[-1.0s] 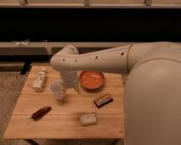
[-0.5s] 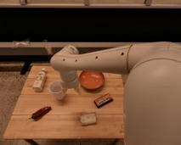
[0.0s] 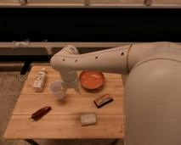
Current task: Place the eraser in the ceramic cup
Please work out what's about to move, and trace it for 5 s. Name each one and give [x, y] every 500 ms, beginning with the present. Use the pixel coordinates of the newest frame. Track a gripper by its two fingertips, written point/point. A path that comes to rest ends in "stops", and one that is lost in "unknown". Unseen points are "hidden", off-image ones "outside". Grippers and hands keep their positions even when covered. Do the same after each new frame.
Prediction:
robot's right gripper: [64, 95]/[81, 94] [64, 95]/[81, 94] [64, 95]/[81, 94] [64, 95]/[81, 94] [70, 90]/[86, 90] [88, 84]/[103, 88] [97, 88]/[110, 94] [101, 91]/[114, 98] [101, 93]/[114, 100] [99, 95]/[112, 102] [100, 96]/[112, 103]

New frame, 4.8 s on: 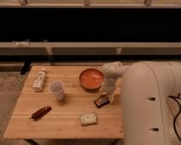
orange and black eraser: [104, 101] [104, 101] [104, 101] [101, 92] [90, 84] [78, 77] [65, 77] [59, 78] [57, 80] [57, 82] [58, 90]
robot's right gripper: [99, 96]/[112, 103] [102, 98]/[110, 102] [107, 98]/[108, 98] [104, 88]/[105, 88] [92, 78]/[93, 78] [78, 72]/[79, 72] [63, 72]/[64, 71] [56, 73]/[60, 72] [49, 75]/[63, 72] [47, 77]/[61, 73] [47, 76]/[61, 72]

